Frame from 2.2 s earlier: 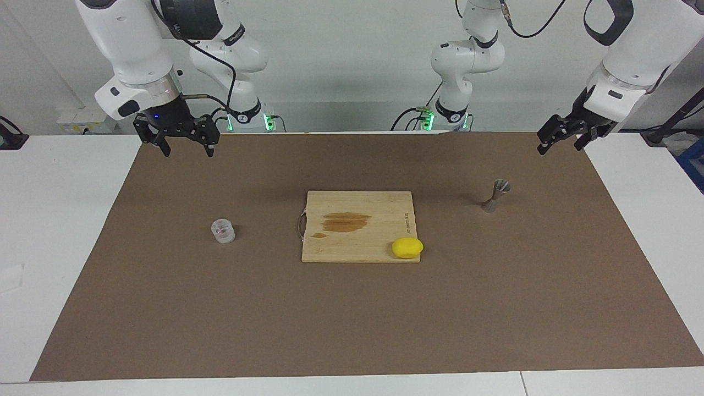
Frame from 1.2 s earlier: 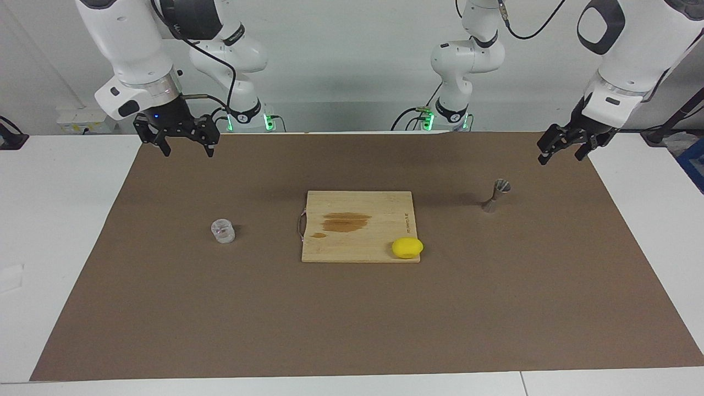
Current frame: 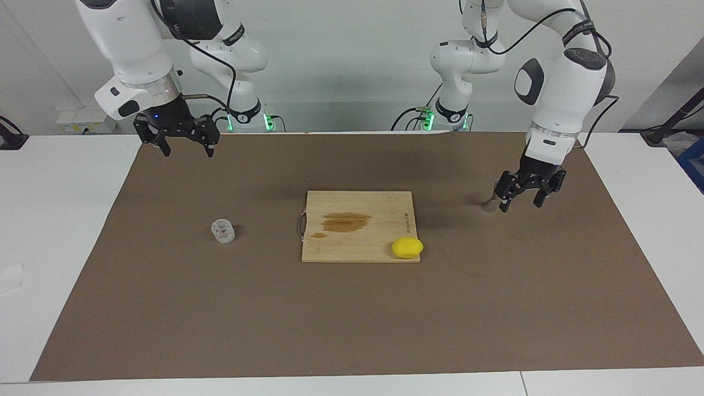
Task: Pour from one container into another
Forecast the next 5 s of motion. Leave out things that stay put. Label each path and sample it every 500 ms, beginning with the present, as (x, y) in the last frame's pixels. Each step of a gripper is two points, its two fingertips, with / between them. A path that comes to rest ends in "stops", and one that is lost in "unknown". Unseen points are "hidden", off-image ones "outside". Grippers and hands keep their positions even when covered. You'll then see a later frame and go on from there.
robot's left gripper: (506, 209)/(537, 205) (481, 207)/(514, 206) (467, 204)/(498, 206) (482, 188)/(507, 202) (489, 175)/(509, 202) (495, 164)/(503, 197) (507, 167)/(518, 198) (509, 165)/(521, 193) (504, 168)/(515, 194) (503, 167)/(513, 193) (498, 169)/(508, 194)

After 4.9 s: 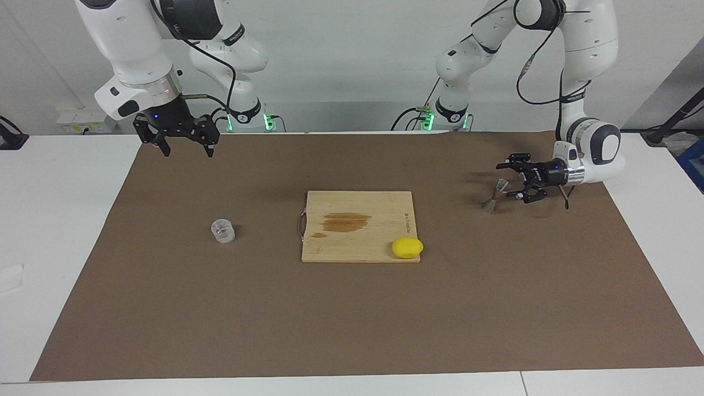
metal jigger: (496, 195) (496, 195) (495, 195) (494, 195) (493, 196) (473, 197) (432, 198) (406, 201) (383, 206) (357, 212) (349, 215)
robot's left gripper: (499, 168)/(509, 194) (497, 170)/(507, 196) (495, 174)/(503, 193) (495, 177)/(501, 191) (494, 178)/(500, 192) (471, 180)/(475, 195) (437, 180)/(439, 196) (403, 185)/(405, 201) (362, 189)/(365, 206) (343, 197)/(348, 212) (344, 199)/(349, 215)
robot's right gripper: (169, 153)/(209, 154) (169, 153)/(209, 154) (169, 153)/(209, 154) (169, 153)/(209, 154) (169, 153)/(209, 154) (169, 153)/(209, 154) (158, 154)/(197, 157) (169, 158)/(197, 171) (187, 176)/(192, 200) (189, 205)/(179, 234) (208, 217)/(194, 245)

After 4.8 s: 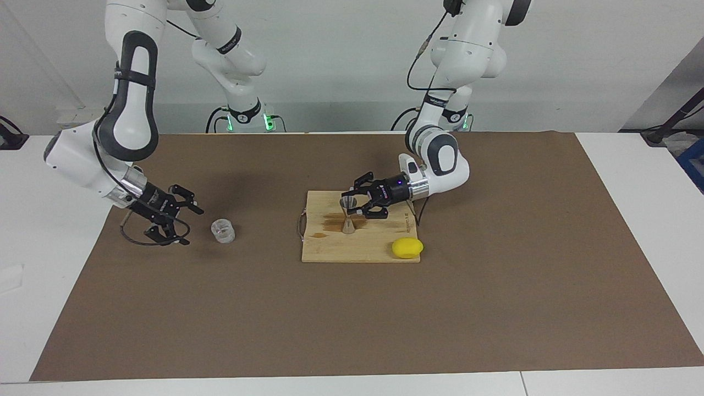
small clear glass: (223, 231) (223, 231) (223, 231) (223, 231) (224, 232) (237, 229) (264, 223) (295, 220) (319, 217) (329, 212) (335, 209)
robot's left gripper: (344, 199)/(349, 214) (346, 193)/(356, 220) (371, 201)/(384, 227) (419, 201)/(429, 226) (478, 200)/(485, 223) (518, 198)/(521, 220) (552, 173)/(554, 193) (575, 150)/(572, 169) (559, 146)/(565, 169) (555, 145)/(578, 170) (534, 150)/(572, 164)
robot's right gripper: (199, 214)/(186, 243) (216, 220)/(202, 246) (224, 220)/(210, 246) (231, 224)/(217, 249) (231, 231)/(224, 245) (247, 226)/(240, 240) (268, 220)/(264, 236) (296, 219)/(291, 235) (326, 216)/(322, 232) (330, 211)/(329, 226) (333, 208)/(334, 223)

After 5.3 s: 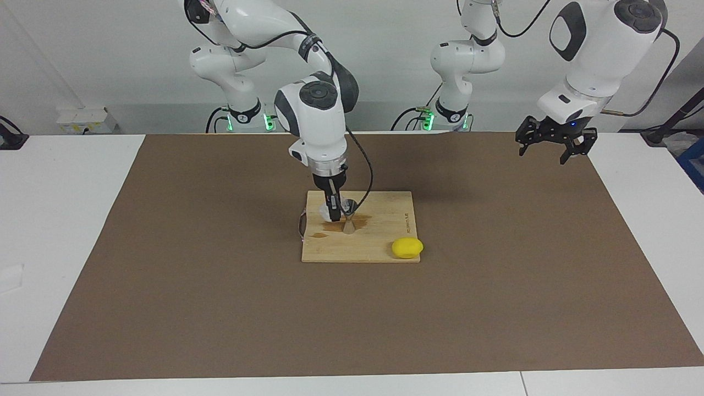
robot's left gripper: (524, 153)/(562, 160) (526, 152)/(564, 158) (545, 151)/(582, 154) (541, 151)/(578, 155) (538, 152)/(575, 156) (538, 152)/(576, 156) (538, 152)/(576, 154) (531, 145)/(572, 148) (526, 151)/(567, 154) (516, 150)/(557, 154) (526, 149)/(566, 152)

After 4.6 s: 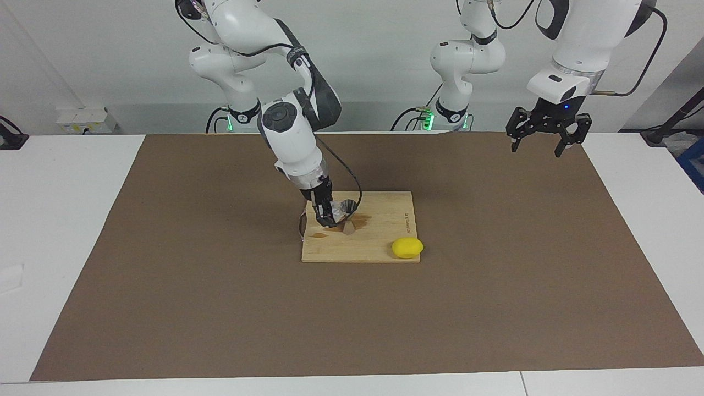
small clear glass: (334, 212) (333, 210) (308, 212) (269, 211) (235, 210) (221, 211) stops
robot's left gripper: (517, 150)/(557, 153) (529, 149)/(569, 151) (531, 148)/(571, 150) (549, 134)/(589, 135) (552, 135)/(592, 136) (556, 141)/(597, 142) stops
robot's right gripper: (332, 212)/(333, 226) (332, 210)/(333, 224) (316, 211)/(316, 225) (276, 212)/(274, 226) (242, 209)/(240, 222) (226, 208)/(224, 221) (224, 206)/(222, 222) (212, 196)/(207, 218) (217, 179)/(230, 196) (202, 176)/(231, 184) (166, 165)/(203, 172)

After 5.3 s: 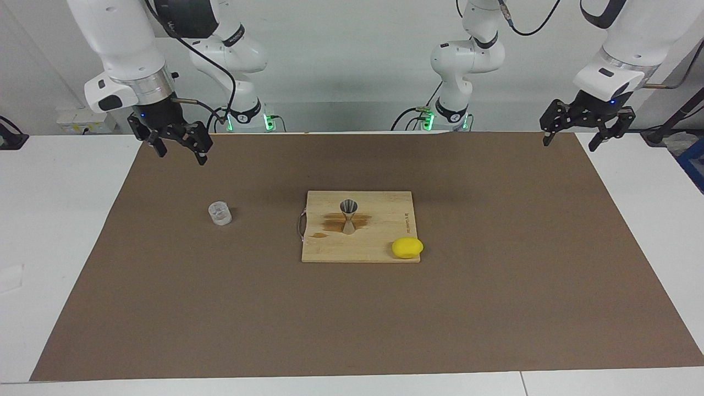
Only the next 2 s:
robot's right gripper: (167, 148)/(204, 156) (163, 138)/(203, 140) (164, 141)/(204, 143) (167, 147)/(206, 149) (167, 148)/(206, 150)

